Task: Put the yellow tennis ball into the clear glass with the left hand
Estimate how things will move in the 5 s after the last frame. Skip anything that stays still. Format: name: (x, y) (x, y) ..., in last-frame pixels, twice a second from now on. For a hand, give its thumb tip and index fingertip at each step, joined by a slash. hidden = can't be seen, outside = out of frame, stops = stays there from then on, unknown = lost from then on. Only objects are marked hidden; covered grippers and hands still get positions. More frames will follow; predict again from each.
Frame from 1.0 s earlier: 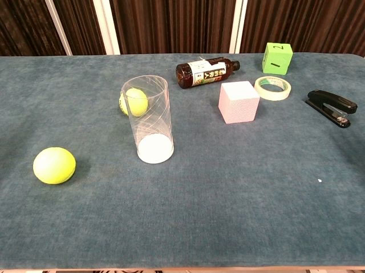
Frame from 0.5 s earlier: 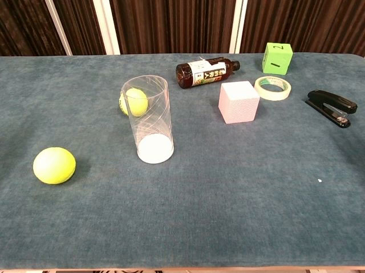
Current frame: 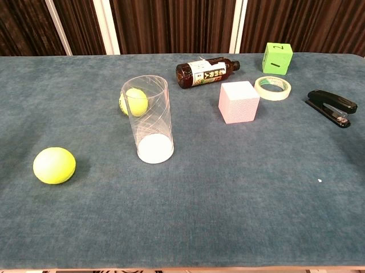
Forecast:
yellow tennis ball: (54, 165) (54, 165) (54, 165) (54, 166) (52, 148) (82, 68) (133, 39) (144, 79) (154, 140) stops
left robot hand: outside outside (32, 179)/(75, 125) (42, 191)/(80, 151) (50, 170)/(76, 141) (84, 91)/(105, 61) (137, 63)/(157, 33) (143, 89)/(165, 57) (135, 86)/(163, 45) (121, 74)/(142, 30) (112, 96)/(131, 54)

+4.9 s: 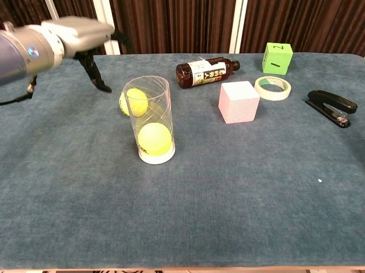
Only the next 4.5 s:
yellow tennis ball: (133, 102) (133, 102) (132, 104) (128, 105) (124, 96) (125, 36) (135, 42) (142, 59) (145, 94) (149, 115)
left robot hand: (111, 91)/(129, 48) (115, 114)/(136, 78) (128, 117)/(143, 94) (123, 115)/(137, 93) (118, 106)/(133, 83) (112, 52)/(134, 22) (121, 56)/(148, 26) (127, 70)/(155, 36) (123, 76)/(154, 31) (117, 60)/(153, 6)

